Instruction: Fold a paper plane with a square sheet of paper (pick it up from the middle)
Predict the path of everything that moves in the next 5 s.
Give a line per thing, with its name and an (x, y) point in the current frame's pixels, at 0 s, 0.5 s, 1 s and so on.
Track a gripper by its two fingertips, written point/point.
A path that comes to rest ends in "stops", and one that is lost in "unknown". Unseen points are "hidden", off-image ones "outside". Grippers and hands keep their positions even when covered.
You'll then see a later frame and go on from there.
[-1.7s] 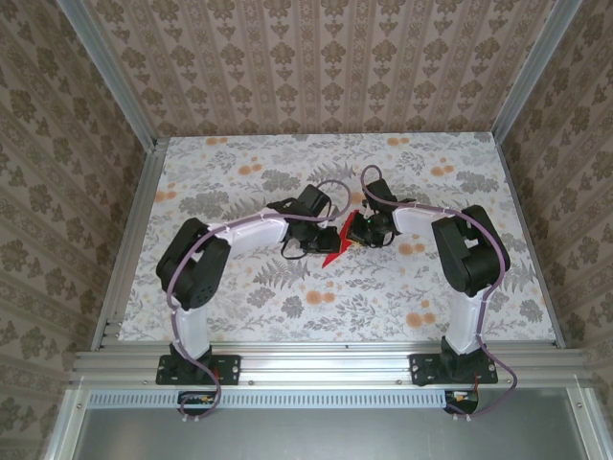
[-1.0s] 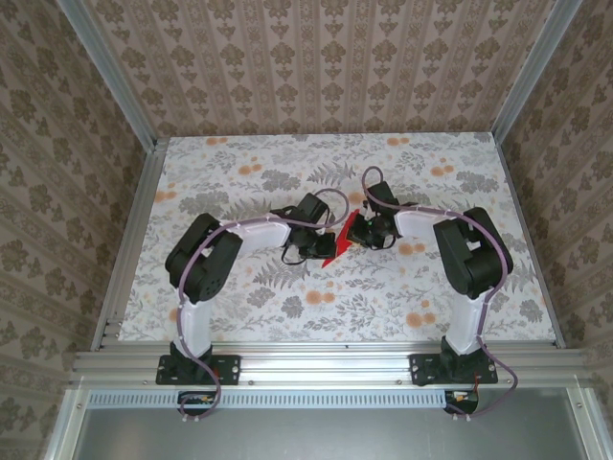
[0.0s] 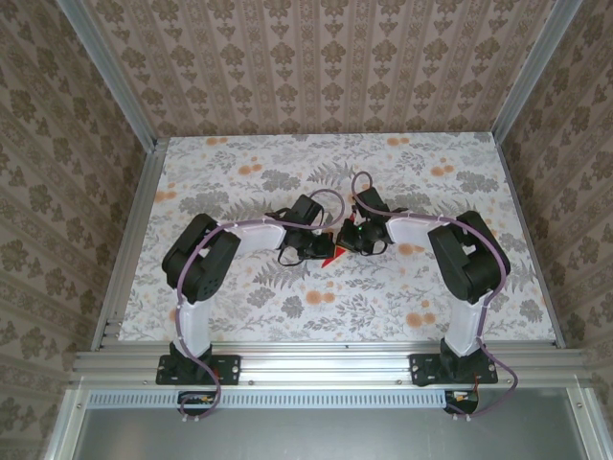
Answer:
red folded paper plane: (346, 238) (346, 238) (346, 238) (347, 238) (348, 239) (352, 242) (352, 244) (349, 247) (347, 250) (351, 249) (353, 249)
robot's right gripper: (338, 245)/(338, 245) (337, 242)/(337, 242) (338, 245)/(338, 246) (337, 245)/(337, 245) (331, 247)/(331, 247) (347, 237)/(348, 237) (348, 238)/(349, 238) (343, 243)/(344, 243) (339, 242)/(339, 242) (339, 248)/(340, 248) (356, 236)/(356, 236)

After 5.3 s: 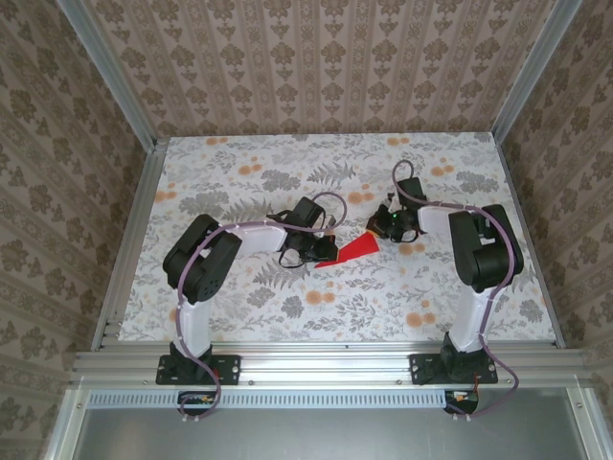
red folded paper plane: (353, 249) (351, 250) (348, 251) (347, 250) (344, 247) (339, 241) (331, 237) (321, 236) (317, 236) stops
robot's left gripper: (334, 260)/(334, 260) (329, 259)/(335, 259) (338, 240)/(354, 252) (340, 246)/(352, 262) (342, 245)/(344, 248) (336, 240)/(336, 240) (311, 228)/(311, 228) (305, 235)/(306, 235) stops
robot's right gripper: (368, 229)/(368, 229) (378, 221)/(384, 226) (408, 225)/(431, 243) (414, 233)/(438, 253) (413, 234)/(437, 255) (411, 235)/(433, 254) (370, 239)/(394, 250) (329, 242)/(347, 246) (317, 242)/(330, 244) (312, 242)/(328, 245) (309, 248)/(324, 250)

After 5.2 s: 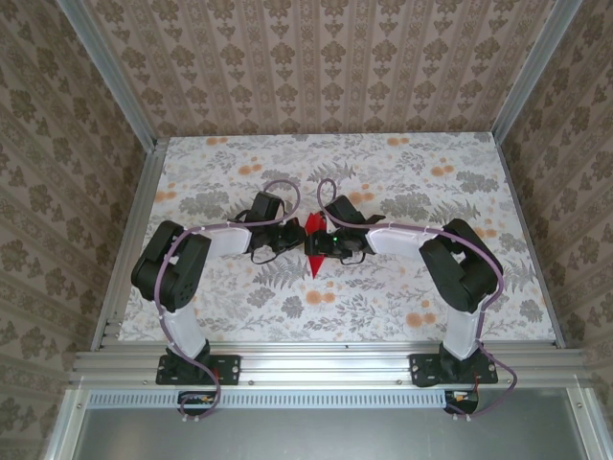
red folded paper plane: (316, 241) (317, 241) (317, 241) (317, 241) (322, 242) (331, 241) stops
robot's left gripper: (306, 239)/(306, 239) (306, 239)/(306, 239) (306, 239)/(306, 239) (306, 239)/(306, 239) (303, 240)/(307, 238) (269, 227)/(281, 219) (265, 234)/(278, 225) (264, 237)/(278, 227) (257, 233)/(272, 224) (200, 198)/(233, 186) (169, 223)/(204, 213)
robot's right gripper: (308, 250)/(323, 252) (312, 251)/(324, 252) (312, 250)/(323, 253) (312, 254)/(321, 256) (317, 253)/(318, 253) (333, 254)/(335, 254) (331, 255)/(336, 255) (331, 254)/(331, 254) (322, 237)/(342, 235) (384, 191)/(423, 195) (441, 215)/(479, 226)

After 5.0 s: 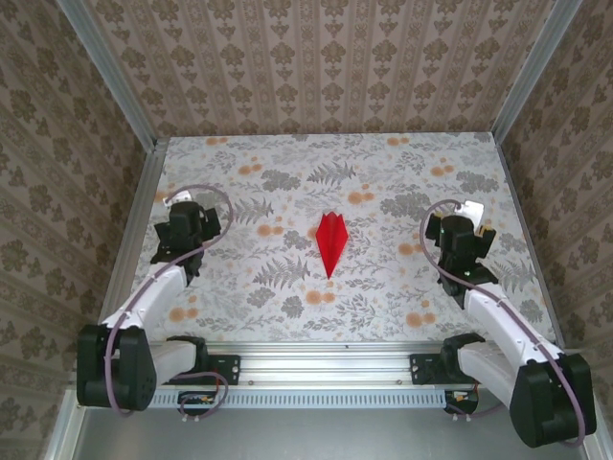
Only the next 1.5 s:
robot's left gripper: (169, 223)/(204, 213) (175, 228)/(208, 223) (187, 222)/(219, 222) (186, 217)/(219, 216)
robot's right gripper: (442, 216)/(479, 227) (430, 218)/(466, 225) (418, 215)/(451, 219) (415, 212)/(448, 215)

